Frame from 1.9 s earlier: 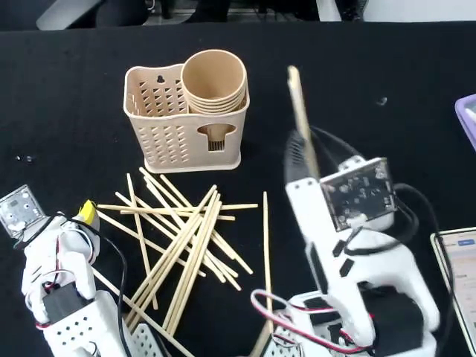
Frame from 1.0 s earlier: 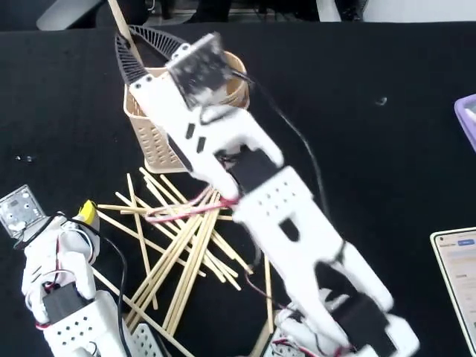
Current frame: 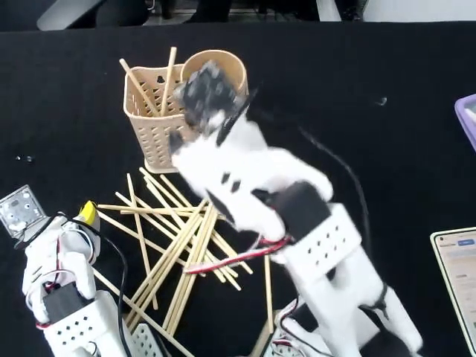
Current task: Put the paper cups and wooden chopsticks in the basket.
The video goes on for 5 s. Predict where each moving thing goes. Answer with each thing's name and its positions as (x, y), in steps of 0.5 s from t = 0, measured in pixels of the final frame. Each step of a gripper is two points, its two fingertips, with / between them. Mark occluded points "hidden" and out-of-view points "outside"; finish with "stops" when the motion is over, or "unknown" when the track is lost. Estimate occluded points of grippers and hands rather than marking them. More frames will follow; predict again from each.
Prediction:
wooden chopstick: (268, 262) (268, 262) (267, 262) (264, 262) (268, 244) (252, 251) (232, 266) (220, 267) (216, 263) (213, 262) (209, 260)
wooden chopstick: (174, 244) (174, 244) (174, 244) (173, 242) (156, 238) (160, 241) (170, 247) (175, 249) stops
wooden chopstick: (190, 259) (190, 259) (190, 259) (189, 258) (178, 257) (182, 261) (190, 266) (194, 268) (196, 266) (198, 263) (199, 263)
wooden chopstick: (193, 263) (193, 263) (193, 263) (192, 263) (181, 261) (185, 265) (193, 270) (197, 272) stops
wooden chopstick: (196, 268) (196, 268) (195, 268) (195, 268) (185, 265) (188, 268) (196, 273) (200, 275) stops
right gripper: (173, 132)/(195, 126) (219, 193)/(244, 186) (256, 241)/(281, 234) (250, 237)/(273, 231) (255, 229)/(268, 223) (238, 235)/(251, 224) (214, 245)/(230, 228) (194, 250)/(209, 228) (186, 252)/(198, 228) (183, 253)/(193, 231) (179, 249)/(186, 237)

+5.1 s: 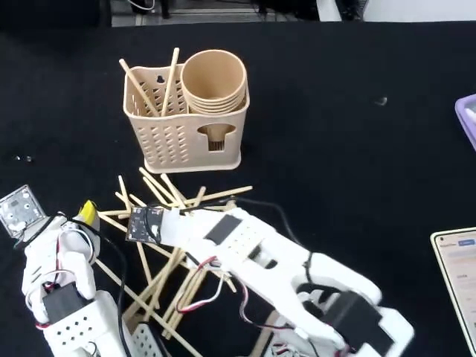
wooden chopstick: (208, 259) (208, 254) (208, 254) (208, 256) (212, 261) (221, 273) (231, 284) (238, 293) (242, 298) stops
wooden chopstick: (185, 202) (186, 203) (186, 203) (186, 203) (186, 201) (184, 197) (183, 193) stops
wooden chopstick: (166, 210) (166, 210) (167, 210) (167, 210) (167, 209) (169, 206) (170, 203) (172, 206) (173, 206) (174, 202) (174, 202)
wooden chopstick: (173, 250) (162, 240) (161, 236) (163, 234) (166, 229) (172, 223) (178, 216) (204, 216) (245, 216) (265, 214) (267, 208)
wooden chopstick: (165, 268) (155, 242) (156, 238) (160, 239) (167, 235) (178, 222) (190, 210) (233, 209) (280, 212) (287, 209) (286, 208)
wooden chopstick: (165, 275) (160, 251) (159, 247) (159, 248) (159, 250) (160, 255) (161, 261) (163, 263) stops
wooden chopstick: (199, 264) (202, 266) (202, 267) (202, 267) (204, 263) (209, 252) (214, 241) (222, 232) (228, 228) stops
wooden chopstick: (197, 274) (202, 275) (203, 275) (203, 275) (204, 276) (208, 280) (211, 283) (221, 276) (232, 266) stops
wooden chopstick: (193, 277) (198, 279) (199, 280) (199, 280) (201, 281) (206, 284) (211, 287) (221, 281) (230, 273) stops
wooden chopstick: (200, 277) (204, 279) (205, 279) (205, 279) (208, 283) (216, 293) (224, 303) (228, 306) stops
right gripper: (178, 248)/(184, 238) (192, 236)/(198, 227) (188, 236)/(194, 227) (180, 238)/(186, 228) (180, 237)/(186, 227) (193, 231)/(199, 222) (205, 225)/(211, 218) (250, 225)/(257, 218) (295, 229)/(307, 218) (282, 225)/(299, 210) (262, 215)/(278, 199)

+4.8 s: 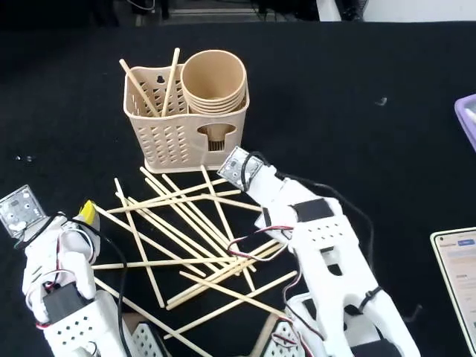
wooden chopstick: (266, 213) (269, 200) (269, 202) (281, 205) (252, 172) (208, 170) (143, 215) (141, 221) stops
wooden chopstick: (286, 208) (286, 208) (286, 210) (283, 206) (248, 162) (203, 122) (145, 86) (116, 48) (112, 64) (150, 101) (151, 101)
wooden chopstick: (228, 228) (228, 228) (227, 228) (226, 228) (226, 228) (224, 229) (218, 231) stops
wooden chopstick: (232, 266) (231, 266) (231, 266) (231, 266) (231, 266) (232, 268) (233, 274) stops
wooden chopstick: (231, 273) (231, 273) (231, 273) (231, 273) (231, 273) (231, 274) (233, 278) (235, 284) stops
right gripper: (264, 219)/(283, 202) (259, 208)/(271, 195) (260, 205)/(268, 198) (266, 202)/(274, 195) (237, 160)/(245, 152) (194, 120)/(204, 110) (132, 81)/(142, 72) (101, 41)/(111, 33) (103, 65)/(115, 55) (151, 132)/(170, 116) (198, 242)/(212, 222)

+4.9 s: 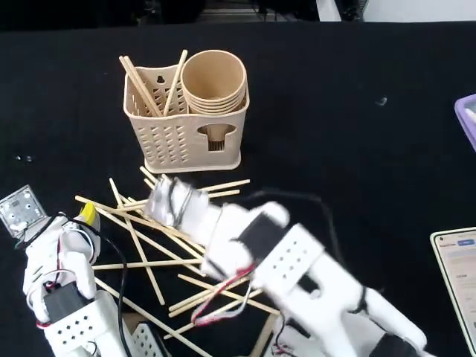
wooden chopstick: (241, 299) (241, 288) (242, 276) (244, 270) (248, 268) (251, 265) (250, 269) (248, 272) stops
wooden chopstick: (137, 241) (137, 237) (136, 232) (135, 226) (133, 219) stops
wooden chopstick: (184, 194) (183, 191) (182, 188) (182, 184) (181, 180) stops
wooden chopstick: (174, 202) (174, 197) (173, 193) (174, 190) (176, 187) (177, 186) (177, 186) (177, 186) (177, 186) (176, 194) (176, 196)
wooden chopstick: (209, 222) (209, 222) (209, 222) (211, 221) (214, 219) (217, 217) stops
wooden chopstick: (193, 225) (191, 231) (190, 236) stops
wooden chopstick: (141, 221) (143, 215) (144, 209) (147, 202) (151, 194) (152, 191) (152, 191) (152, 191) (152, 191) (156, 206) (156, 209)
wooden chopstick: (164, 263) (170, 247) (175, 231) (175, 224) (171, 222) (169, 218) (154, 195) (130, 151) (156, 178) (227, 221) (249, 201)
wooden chopstick: (218, 231) (218, 231) (218, 231) (223, 228) (231, 224) (232, 225) (228, 228) (227, 234) (227, 237) (229, 227) (233, 223)
wooden chopstick: (235, 278) (227, 265) (219, 252) (218, 245) (222, 243) (214, 236) (190, 208) (158, 162) (167, 182) (258, 237) (295, 235)
wooden chopstick: (235, 284) (236, 276) (238, 267) (240, 264) (243, 264) (252, 258) (248, 256) (240, 257) stops
right gripper: (197, 242)/(212, 222) (202, 243)/(214, 226) (206, 245)/(216, 230) (206, 243)/(214, 229) (201, 238)/(210, 225) (197, 232)/(203, 222) (181, 209)/(187, 200) (146, 160)/(151, 151) (152, 178)/(162, 165) (242, 237)/(250, 228) (285, 235)/(293, 227)

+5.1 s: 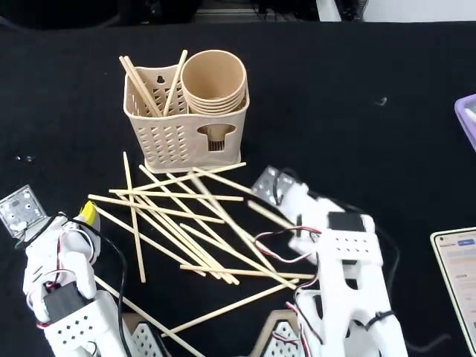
wooden chopstick: (251, 193) (251, 195) (251, 195) (253, 196) (259, 199) (261, 202) (262, 212) (264, 203) (229, 137) (155, 64) (130, 50)
wooden chopstick: (299, 232) (264, 192) (265, 195) (267, 198) (272, 203) (276, 204) (275, 218) (274, 210) (239, 147) (162, 74) (135, 59)
right gripper: (292, 232)/(299, 223) (253, 192)/(262, 183) (252, 200)/(265, 187) (253, 206)/(268, 191) (260, 205)/(272, 193) (266, 211)/(280, 198) (259, 214)/(270, 204) (263, 205)/(271, 198) (224, 141)/(234, 133) (154, 77)/(168, 68) (122, 58)/(135, 50)

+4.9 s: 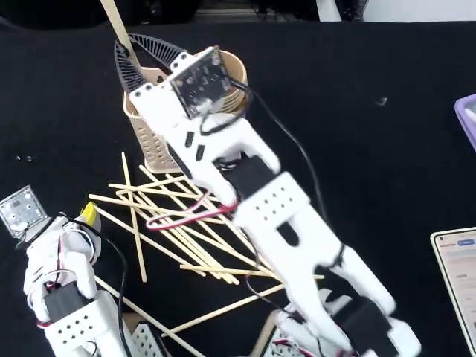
wooden chopstick: (248, 272) (248, 272) (248, 272) (248, 274) (247, 284) (245, 293) (242, 299) (226, 300) (196, 268) (199, 233) (208, 207)
wooden chopstick: (134, 217) (134, 217) (134, 217) (133, 218) (129, 221) (125, 225) (122, 227) (122, 227) (123, 225) (122, 211) (120, 198)
wooden chopstick: (176, 193) (176, 193) (176, 193) (176, 193) (176, 193) (176, 193) (176, 193) (176, 193) (176, 192) (177, 187) (179, 182)
wooden chopstick: (150, 240) (150, 240) (150, 240) (148, 244) (141, 265) (134, 285) (130, 297) (130, 297) (136, 283) (139, 280) (141, 280)
wooden chopstick: (170, 236) (170, 236) (170, 236) (167, 239) (153, 254) (139, 268) (130, 277) (130, 276) (133, 274) stops
wooden chopstick: (182, 238) (182, 238) (182, 238) (180, 242) (169, 259) (158, 277) (151, 287) (152, 286) (153, 281) stops
wooden chopstick: (189, 238) (189, 238) (189, 238) (187, 241) (178, 259) (169, 276) (164, 286) (164, 285) (167, 261) (171, 221) (174, 185)
wooden chopstick: (156, 209) (156, 209) (156, 209) (156, 209) (157, 210) (157, 210) (157, 210) (157, 210) (158, 208) (192, 209) (229, 210)
wooden chopstick: (128, 46) (136, 65) (144, 84) (151, 99) stops
wooden chopstick: (134, 57) (141, 71) (148, 86) (154, 98) stops
wooden chopstick: (230, 308) (230, 308) (230, 308) (229, 309) (228, 312) (226, 315) (225, 317) (221, 303) (210, 270) (212, 235) (216, 206)
right gripper: (116, 42)/(129, 34) (148, 124)/(162, 111) (179, 206)/(195, 188) (204, 274)/(220, 251) (201, 286)/(213, 263) (199, 298)/(206, 274) (191, 312)/(194, 287) (183, 301)/(186, 288) (186, 269)/(190, 260) (209, 239)/(214, 231) (233, 219)/(240, 209)

